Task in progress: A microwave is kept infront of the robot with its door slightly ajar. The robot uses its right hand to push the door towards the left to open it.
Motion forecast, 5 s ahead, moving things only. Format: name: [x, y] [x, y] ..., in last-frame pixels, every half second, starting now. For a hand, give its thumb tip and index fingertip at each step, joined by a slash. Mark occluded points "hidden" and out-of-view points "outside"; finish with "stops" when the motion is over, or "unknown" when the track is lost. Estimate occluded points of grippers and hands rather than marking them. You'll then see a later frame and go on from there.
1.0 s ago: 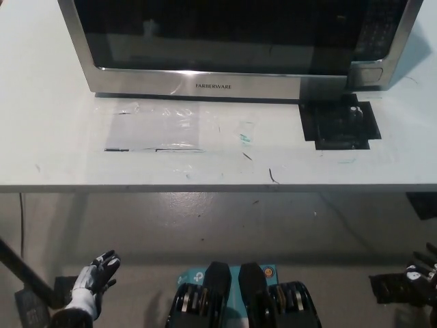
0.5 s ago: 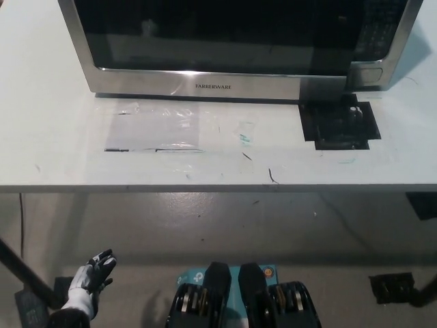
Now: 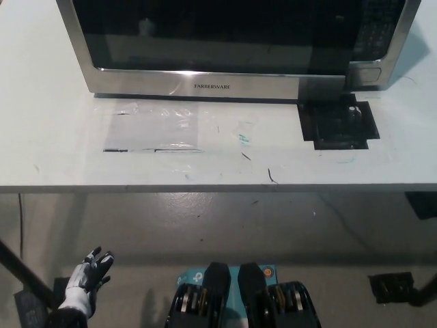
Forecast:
microwave door: [214, 42] [214, 42] [214, 42] [214, 42] [214, 42] [210, 42] [207, 53] [207, 64] [198, 83] [179, 109] [131, 133]
left robot hand: [112, 254]/[100, 248] [109, 258]/[96, 251] [110, 261]/[97, 254] [108, 262]/[96, 255] [111, 268]/[98, 263] [111, 266]/[98, 261] [110, 268]/[97, 262] [109, 269]/[96, 263] [109, 269]/[98, 262] [109, 269]/[96, 263] [111, 269]/[101, 262]
right robot hand: outside outside outside [407, 33]/[412, 14] [361, 38]/[397, 12] [355, 26]/[386, 0] [351, 67]/[371, 27] [343, 102]/[363, 57] [322, 157]/[350, 118] [275, 212]/[281, 165] [255, 240]/[266, 185]

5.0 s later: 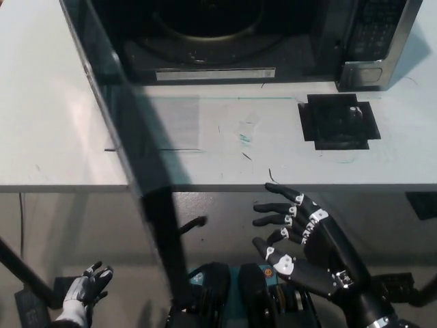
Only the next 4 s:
microwave door: [131, 133] [76, 147] [49, 154] [42, 154] [42, 154] [46, 154] [48, 154] [46, 154] [44, 154]
left robot hand: [111, 269]/[101, 262] [112, 267]/[101, 262] [114, 267]/[104, 262] [113, 264]/[102, 260] [116, 260]/[107, 256] stops
right robot hand: [255, 240]/[266, 185] [313, 225]/[318, 174] [425, 247]/[429, 234] [410, 263]/[422, 245] [410, 263]/[425, 242] [410, 261]/[425, 240] [411, 260]/[427, 239] [412, 259]/[428, 238] [412, 258]/[430, 238]

